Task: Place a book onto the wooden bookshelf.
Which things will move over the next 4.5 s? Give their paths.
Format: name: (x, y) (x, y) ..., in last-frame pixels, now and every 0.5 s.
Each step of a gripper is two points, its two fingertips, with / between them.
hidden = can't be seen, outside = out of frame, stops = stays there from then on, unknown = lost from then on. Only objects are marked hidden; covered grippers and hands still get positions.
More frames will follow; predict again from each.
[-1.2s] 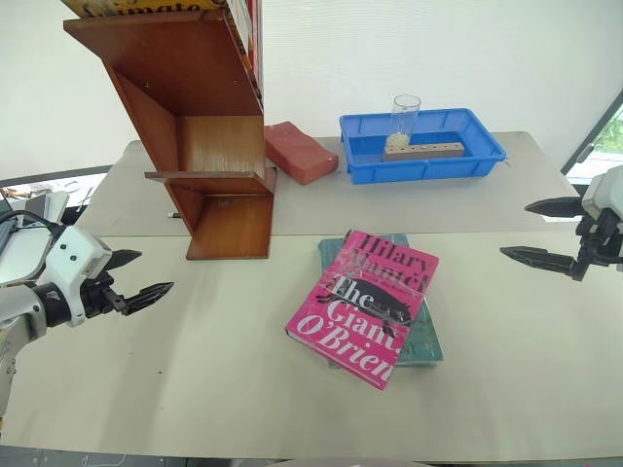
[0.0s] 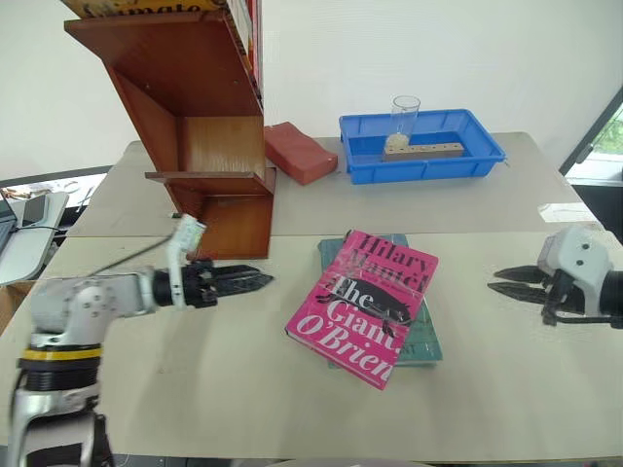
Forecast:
pink book: (364, 306) (364, 306) (348, 308) (346, 296) (312, 235) (268, 163) (238, 154) (227, 155) (215, 157) (215, 157)
left gripper: (260, 270)/(274, 278) (314, 282)/(314, 287) (325, 282)/(323, 289) (321, 274)/(320, 282) (297, 217)/(295, 230) (269, 150)/(265, 168) (231, 132)/(235, 161) (200, 117)/(215, 164) (168, 103)/(195, 166) (147, 192)/(179, 238)
right gripper: (493, 274)/(487, 285) (440, 282)/(439, 285) (407, 273)/(407, 276) (408, 266)/(408, 269) (422, 214)/(421, 218) (437, 152)/(436, 156) (433, 142)/(433, 146) (433, 141)/(433, 145) (432, 139)/(432, 143) (455, 170)/(446, 210)

